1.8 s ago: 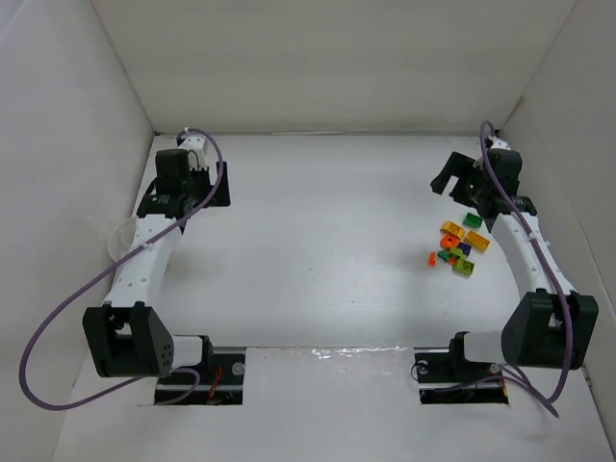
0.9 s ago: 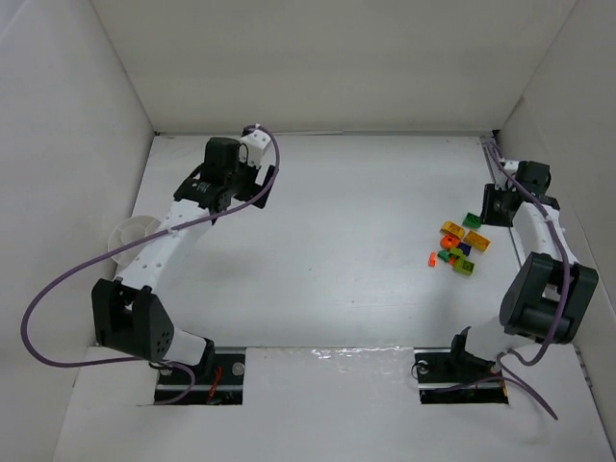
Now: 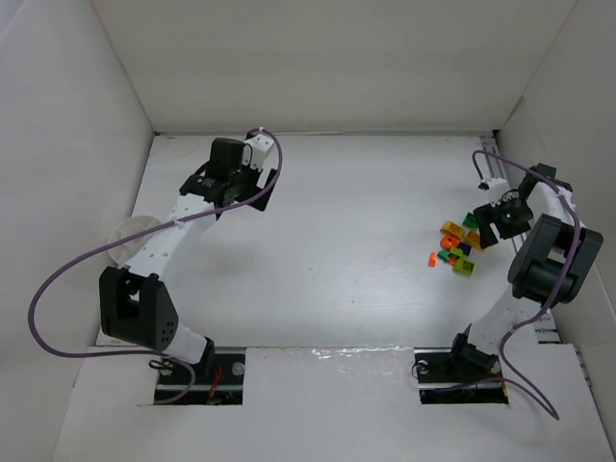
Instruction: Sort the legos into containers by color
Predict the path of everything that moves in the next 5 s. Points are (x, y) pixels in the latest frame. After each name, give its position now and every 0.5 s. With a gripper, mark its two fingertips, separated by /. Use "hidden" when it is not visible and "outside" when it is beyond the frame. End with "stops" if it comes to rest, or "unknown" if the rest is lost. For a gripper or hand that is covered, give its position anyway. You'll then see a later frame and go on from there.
yellow rectangular lego brick: (476, 241) (476, 241) (476, 241) (476, 241) (451, 218) (363, 184) (289, 185) (283, 186) (282, 189) (285, 196) (286, 199)
robot's left gripper: (234, 181)/(266, 197) (236, 180)/(268, 196) (238, 182)/(269, 198) (238, 182)/(269, 199) (237, 184)/(269, 198) (229, 144)/(255, 148) (263, 163)/(280, 165) (270, 169)/(282, 170) (277, 179)/(284, 180) (276, 190)/(285, 191) (274, 189)/(285, 191)
robot's right gripper: (483, 247)/(503, 239) (484, 253)/(501, 242) (483, 256)/(498, 242) (480, 249)/(485, 244) (474, 232)/(481, 226) (362, 196)/(367, 188) (290, 197)/(296, 190) (284, 197)/(291, 190) (283, 195)/(290, 187) (288, 206)/(294, 197) (292, 208)/(298, 199)

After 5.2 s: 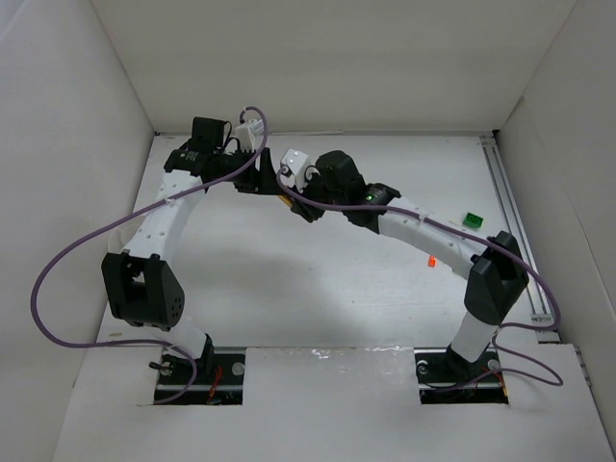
yellow rectangular lego brick: (286, 199) (285, 200) (284, 201) (279, 202) (249, 201) (184, 211) (150, 229) (146, 231) (147, 228) (148, 229) (151, 232)
robot's left gripper: (274, 189)/(285, 191) (277, 190)/(285, 192) (279, 191)/(287, 193) (281, 193)/(285, 194) (243, 191)/(249, 192) (146, 210)/(155, 209) (140, 223)/(149, 222) (138, 225)/(146, 223) (138, 221)/(147, 220) (140, 222)/(148, 220) (137, 221)/(155, 219)
robot's right gripper: (292, 208)/(298, 198) (291, 208)/(297, 199) (289, 209)/(295, 199) (288, 210)/(294, 200) (308, 201)/(328, 178) (352, 189)/(376, 180) (362, 184)/(386, 180) (368, 181)/(392, 179) (371, 179)/(395, 178) stops

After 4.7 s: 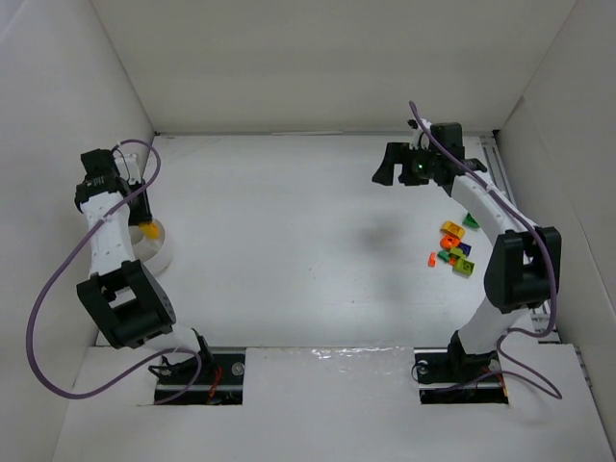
yellow rectangular lego brick: (148, 229) (153, 234) (157, 239) (157, 239) (157, 239) hidden hidden hidden hidden hidden hidden
yellow curved lego brick: (452, 229) (452, 229) (452, 229) (452, 229) (452, 230) (426, 223) (382, 212) (337, 201) (312, 198) (303, 195) (299, 193)
robot's left gripper: (140, 222)/(148, 220) (134, 222)/(163, 219) (170, 164)/(205, 172) (189, 166)/(223, 175) (190, 166)/(225, 176) (192, 170)/(226, 179) (207, 172)/(238, 178) (262, 183)/(281, 181) (281, 179)/(295, 177) (291, 184)/(302, 182) (295, 186)/(302, 185)
robot's right gripper: (374, 178)/(397, 178) (374, 178)/(397, 177) (417, 182)/(437, 185) (447, 214)/(466, 210) (448, 233)/(465, 224) (452, 239)/(464, 231) (443, 227)/(451, 222) (342, 205)/(346, 197) (311, 212)/(316, 204) (306, 206)/(311, 197) (300, 206)/(305, 197)

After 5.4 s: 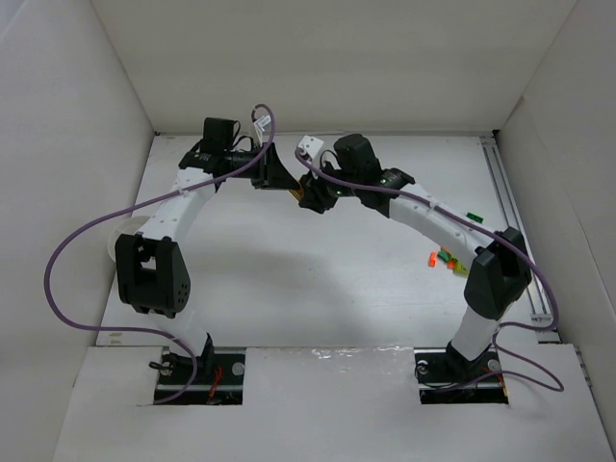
yellow curved lego brick: (297, 192) (267, 187) (198, 187) (152, 212) (152, 226) (153, 233) (156, 238) (156, 238) (156, 238) hidden hidden
robot's left gripper: (297, 186)/(299, 186) (286, 186)/(289, 186) (173, 175)/(179, 173) (148, 208)/(154, 206) (145, 219)/(151, 217) (142, 226)/(156, 220) (126, 212)/(161, 199) (127, 152)/(172, 151) (202, 141)/(238, 155) (233, 145)/(264, 159) (239, 165)/(269, 174)
robot's right gripper: (300, 202)/(305, 193) (307, 218)/(323, 197) (352, 206)/(373, 193) (357, 205)/(378, 194) (360, 205)/(380, 195) (360, 205)/(380, 195) (360, 195)/(382, 186) (382, 154)/(410, 149) (411, 165)/(437, 167) (427, 183)/(452, 185) (445, 208)/(468, 210)

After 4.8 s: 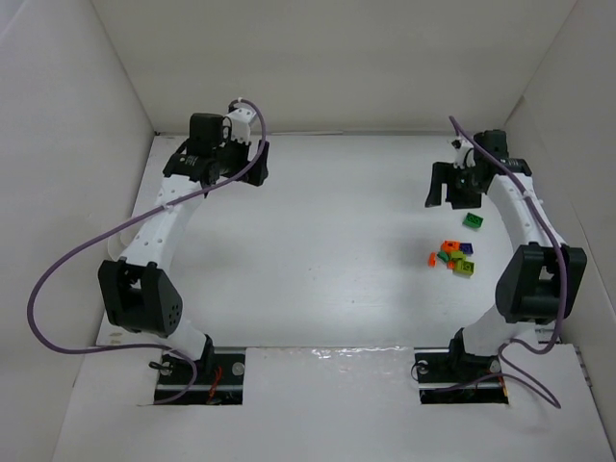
dark green lego brick: (473, 220) (473, 220) (473, 220) (473, 220) (448, 208) (406, 186) (366, 173) (330, 174) (294, 175) stops
robot's left gripper: (237, 162)/(268, 173) (242, 164)/(273, 175) (249, 163)/(278, 174) (251, 165)/(279, 175) (249, 164)/(278, 174) (250, 167)/(277, 173) (267, 165)/(287, 163) (273, 165)/(289, 162) (279, 168)/(294, 166) stops
robot's right gripper: (428, 205)/(453, 207) (471, 217)/(495, 213) (481, 224)/(500, 211) (476, 226)/(491, 211) (470, 227)/(481, 213) (467, 222)/(473, 216) (331, 179)/(336, 173) (298, 182)/(304, 176) (293, 182)/(298, 175) stops

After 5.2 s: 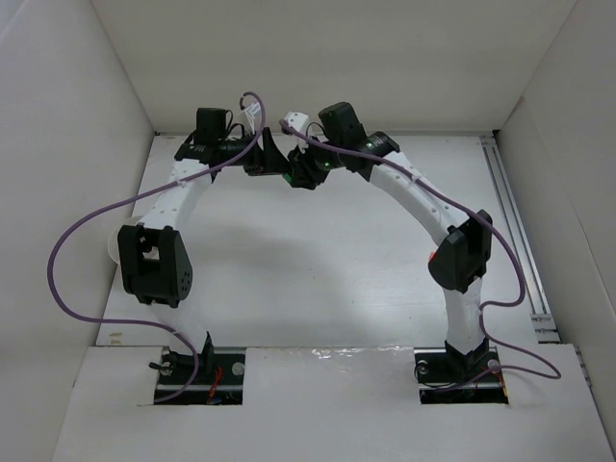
dark green lego brick: (290, 177) (290, 176) (285, 172) (241, 169) (164, 181) (133, 200) (132, 207) (133, 210) (137, 215) (139, 223) (141, 230)
robot's left gripper: (285, 170)/(294, 169) (288, 171)/(293, 170) (285, 170)/(290, 170) (235, 157)/(242, 156) (143, 185)/(151, 183) (128, 197)/(136, 195) (126, 204)/(135, 201) (129, 206)/(137, 204) (133, 214)/(142, 212) (128, 219)/(147, 215) (139, 169)/(160, 168)
robot's right gripper: (292, 183)/(296, 175) (292, 180)/(297, 171) (289, 187)/(302, 168) (304, 179)/(321, 161) (316, 170)/(336, 159) (322, 165)/(342, 159) (324, 160)/(343, 155) (322, 158)/(341, 153) (322, 157)/(341, 152) (322, 155)/(341, 150) (336, 167)/(354, 163)

